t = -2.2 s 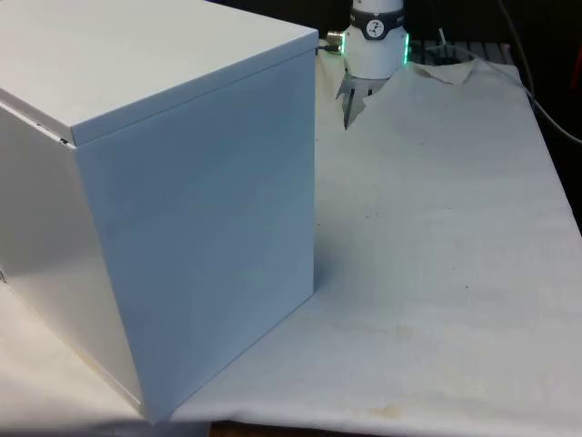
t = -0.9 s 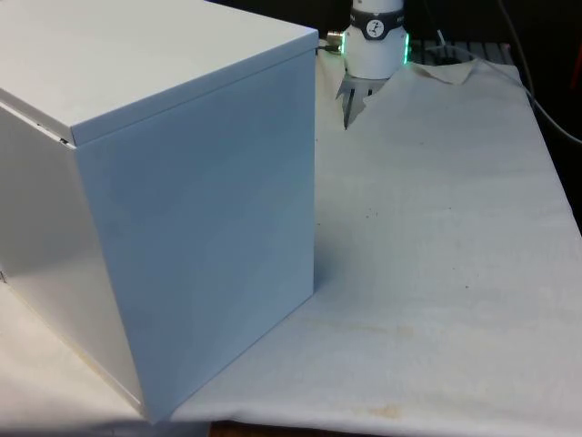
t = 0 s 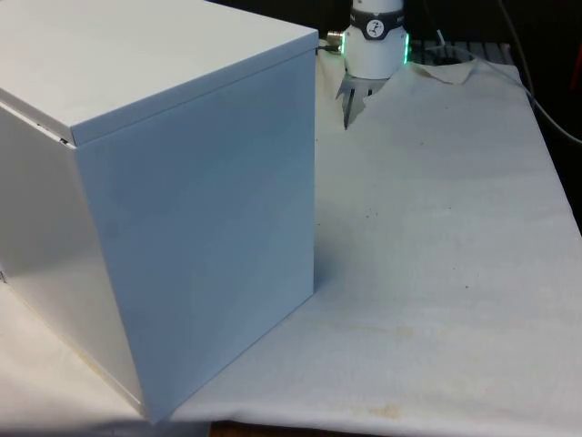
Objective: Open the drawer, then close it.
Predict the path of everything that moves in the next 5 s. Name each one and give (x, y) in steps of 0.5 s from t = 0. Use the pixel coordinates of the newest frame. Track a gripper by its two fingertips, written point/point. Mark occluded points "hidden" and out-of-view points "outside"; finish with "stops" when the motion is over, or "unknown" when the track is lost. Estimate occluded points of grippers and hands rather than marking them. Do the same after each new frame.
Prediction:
robot gripper: outside outside outside outside outside outside (243, 6)/(298, 15) (234, 16)/(294, 28) (228, 25)/(288, 39) (224, 32)/(283, 47) (224, 36)/(281, 51)

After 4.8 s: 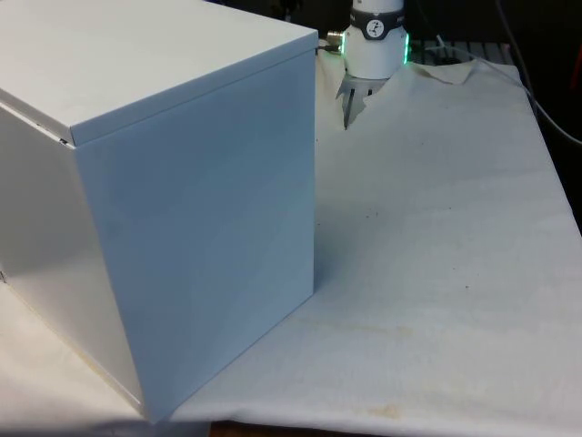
white drawer: hidden hidden hidden hidden hidden hidden hidden (158, 78) (165, 72) (187, 60) (214, 51)
robot gripper: (223, 36)/(280, 50) (226, 37)/(282, 52) (230, 38)/(285, 53) (234, 41)/(275, 52) (240, 47)/(250, 50) (240, 48)/(247, 51) (239, 48)/(246, 50) (239, 46)/(246, 48) (246, 38)/(254, 40) (269, 24)/(276, 27) (294, 17)/(301, 20)

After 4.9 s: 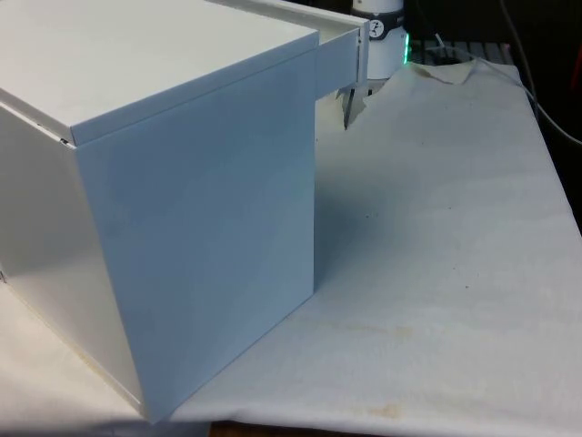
white drawer: (211, 52) (225, 46) (239, 41) (243, 39) (243, 67) stops
robot gripper: (291, 18)/(298, 21) (305, 13)/(312, 16) (317, 9)/(325, 12) (316, 6)/(332, 11) (302, 6)/(346, 14) (310, 7)/(355, 15) (317, 8)/(363, 17) (321, 10)/(367, 17) (324, 11)/(370, 18) (327, 14)/(372, 21) (332, 23)/(377, 30)

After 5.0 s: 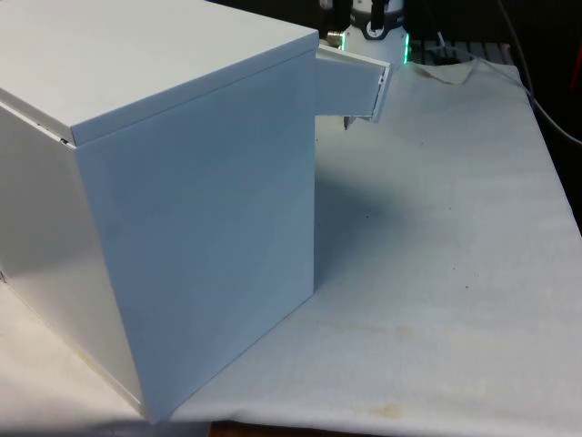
robot gripper: (332, 23)/(377, 30) (335, 37)/(383, 43) (337, 43)/(381, 48) (348, 49)/(372, 53) (353, 54)/(363, 56) (344, 56)/(350, 58) (336, 56)/(342, 58) (332, 56)/(337, 58) (326, 57)/(331, 59) (321, 58)/(326, 60) (317, 58)/(322, 60)

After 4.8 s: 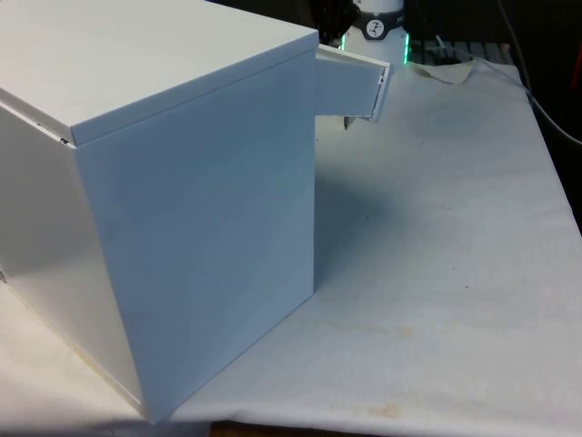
white drawer: (243, 67) (242, 67) (240, 65) (234, 62) (228, 58) (220, 55) (209, 53) (196, 58) (183, 66) (173, 71) hidden
robot gripper: (318, 58)/(324, 60) (314, 58)/(320, 60) (310, 54)/(316, 56) (306, 46)/(311, 48) (301, 38)/(306, 40) (294, 29)/(300, 30) (283, 21)/(289, 23) (270, 25)/(275, 27) (256, 32)/(261, 34) (243, 38)/(248, 40) (233, 42)/(238, 43)

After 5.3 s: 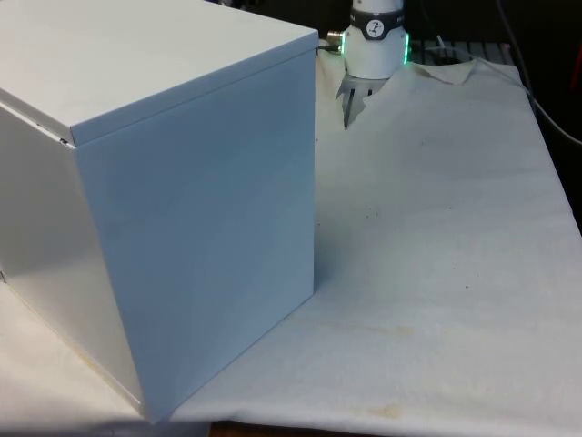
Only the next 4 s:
robot gripper: (226, 44)/(232, 46) (223, 43)/(229, 45) (225, 42)/(230, 44) (226, 42)/(231, 44) (228, 42)/(233, 44) (234, 38)/(240, 40) (245, 34)/(250, 36) (256, 31)/(262, 32) (270, 26)/(276, 28)

